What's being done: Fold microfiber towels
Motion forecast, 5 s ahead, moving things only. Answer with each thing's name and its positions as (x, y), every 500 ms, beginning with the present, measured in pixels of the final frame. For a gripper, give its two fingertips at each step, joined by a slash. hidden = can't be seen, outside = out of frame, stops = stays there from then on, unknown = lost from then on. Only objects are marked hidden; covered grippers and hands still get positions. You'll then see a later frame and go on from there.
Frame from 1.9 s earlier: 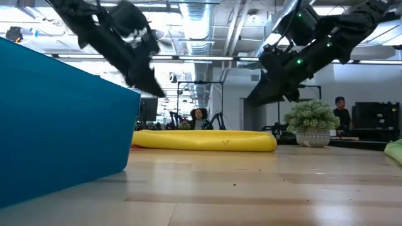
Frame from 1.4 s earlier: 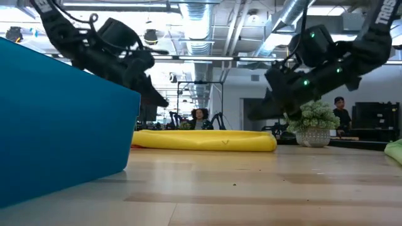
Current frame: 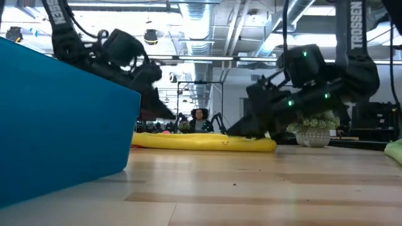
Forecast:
robot's left gripper: (177, 121)/(177, 121) (173, 149)/(173, 149) (190, 114)/(190, 114) (179, 130)/(179, 130) (171, 133)/(172, 128) (170, 100)/(174, 90) (172, 146)/(174, 146) (173, 148)/(175, 146) (177, 126)/(179, 121) (195, 103)/(200, 95) (198, 127)/(206, 123)
robot's right gripper: (227, 133)/(229, 135) (229, 141)/(231, 142) (205, 114)/(207, 115) (201, 146)/(204, 147) (200, 146)/(203, 147) (200, 147)/(203, 147) (200, 147)/(203, 147) (196, 128)/(198, 129) (201, 156)/(204, 157) (200, 131)/(203, 132) (237, 132)/(238, 132)

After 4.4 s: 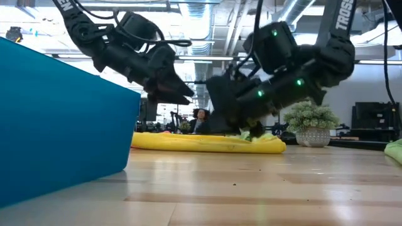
yellow microfiber towel: (207, 143) (207, 143) (205, 142) (202, 140) (204, 143) (204, 143) (204, 144) (204, 144) (204, 144) (204, 142) (203, 135)
robot's left gripper: (190, 104)/(194, 96) (197, 122)/(204, 118) (195, 148)/(203, 146) (203, 113)/(211, 105) (200, 116)/(207, 106) (203, 138)/(211, 129) (205, 148)/(212, 143) (208, 143)/(214, 138) (204, 144)/(208, 141) (202, 147)/(202, 147) (203, 143)/(203, 143)
robot's right gripper: (198, 132)/(201, 133) (232, 126)/(232, 126) (242, 149)/(243, 149) (248, 99)/(251, 101) (268, 132)/(287, 144) (266, 141)/(286, 154) (271, 146)/(286, 155) (277, 150)/(279, 151) (278, 150)/(279, 151) (271, 144)/(272, 144) (230, 105)/(230, 106)

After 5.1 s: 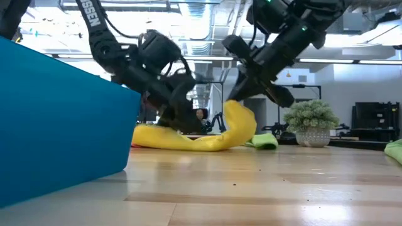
yellow microfiber towel: (201, 134) (200, 134) (196, 132) (189, 129) (188, 129) (184, 130) (180, 131) (176, 132) (175, 134) stops
robot's left gripper: (206, 134)/(206, 134) (185, 112)/(185, 112) (164, 137)/(164, 137) (176, 141)/(176, 141) (160, 107)/(160, 107) (134, 135)/(134, 135) (142, 143)/(142, 143) (144, 142)/(144, 142) stops
robot's right gripper: (227, 103)/(228, 103) (225, 103)/(225, 104) (211, 96)/(211, 97) (186, 88)/(186, 89) (187, 90)/(188, 91) (185, 87)/(185, 87) (168, 96)/(169, 96) (149, 102)/(150, 103) (144, 94)/(150, 102) (184, 84)/(186, 90) (181, 121)/(184, 127)

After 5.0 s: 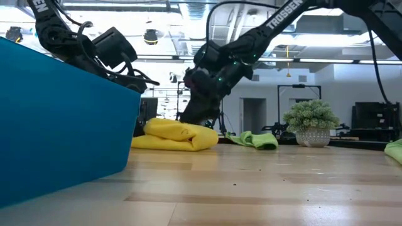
robot's left gripper: (146, 140)/(146, 140) (146, 140)/(146, 140) (146, 140)/(146, 140) (147, 139)/(147, 139) (145, 133)/(145, 133) (134, 104)/(134, 104) (159, 98)/(159, 98) (161, 123)/(161, 123) (150, 147)/(150, 147) (160, 127)/(160, 127) (169, 124)/(169, 124)
robot's right gripper: (181, 121)/(184, 127) (182, 128)/(186, 133) (182, 129)/(183, 131) (167, 114)/(167, 114) (162, 129)/(163, 130) (155, 120)/(156, 121) (167, 90)/(167, 93) (169, 113)/(169, 114) (178, 143)/(179, 144) (168, 139)/(169, 139) (167, 146)/(168, 146)

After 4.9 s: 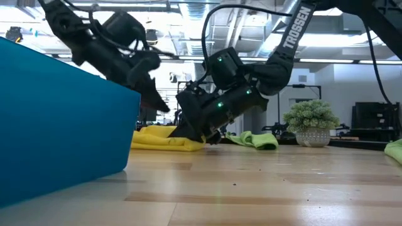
yellow microfiber towel: (168, 139) (169, 140) (169, 140) (169, 141) (167, 141) (168, 141) (168, 141) (167, 141) (167, 139) (145, 104) (56, 47)
robot's left gripper: (169, 113)/(169, 113) (156, 136)/(156, 136) (164, 99)/(164, 99) (162, 144)/(162, 144) (163, 144)/(163, 144) (163, 144)/(163, 144) (163, 144)/(163, 144) (163, 144)/(163, 144) (160, 117)/(160, 117) (88, 92)/(88, 92) (51, 83)/(51, 83)
robot's right gripper: (167, 146)/(168, 146) (167, 147)/(168, 148) (173, 119)/(173, 119) (175, 140)/(176, 140) (169, 125)/(170, 126) (179, 121)/(180, 122) (211, 114)/(224, 125) (183, 137)/(198, 152) (188, 140)/(190, 141) (165, 87)/(166, 88) outside

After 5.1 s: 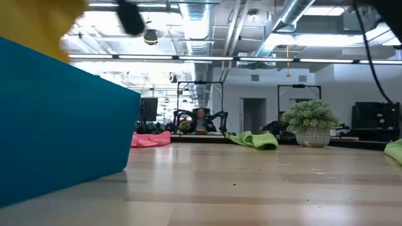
yellow microfiber towel: (35, 35) (0, 41) (0, 41) hidden hidden hidden hidden hidden hidden hidden hidden
blue plastic bin: (59, 122) (59, 122) (59, 122) (59, 122) (72, 121) (78, 117) stops
robot's left gripper: (51, 82)/(51, 82) (50, 80)/(50, 80) (51, 80)/(51, 80) (52, 80)/(52, 80) (52, 80)/(52, 80) (52, 80)/(52, 80) (53, 80)/(53, 80) (56, 75)/(57, 72) (107, 54)/(108, 49) (156, 68)/(159, 59) (168, 81)/(173, 66)
robot's right gripper: outside outside outside outside outside outside/(34, 62) (39, 38)/(82, 68) (148, 12)/(178, 34) outside/(249, 4) (285, 67)/(294, 65) (273, 131)/(276, 125)

